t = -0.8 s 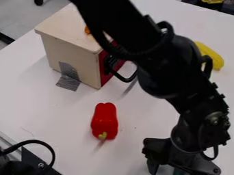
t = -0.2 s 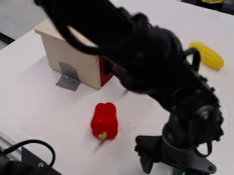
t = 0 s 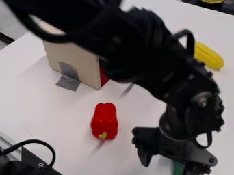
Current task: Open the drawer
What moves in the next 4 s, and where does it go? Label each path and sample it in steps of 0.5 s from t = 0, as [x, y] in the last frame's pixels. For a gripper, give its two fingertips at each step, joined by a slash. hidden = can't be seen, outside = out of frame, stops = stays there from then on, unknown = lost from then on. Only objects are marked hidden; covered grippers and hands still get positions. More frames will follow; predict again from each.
wooden drawer with red front: [91, 47] [91, 47] [91, 47] [92, 47] [93, 47] [93, 47] [105, 52] [120, 58] [128, 61]
black robot gripper: [146, 166]/[188, 174] [142, 124]/[185, 138] [135, 80]/[170, 93] [135, 79]/[161, 89] [136, 78]/[153, 85] [137, 78]/[144, 81] [150, 83]/[156, 86] [166, 91]/[172, 94] [173, 92]/[184, 97]

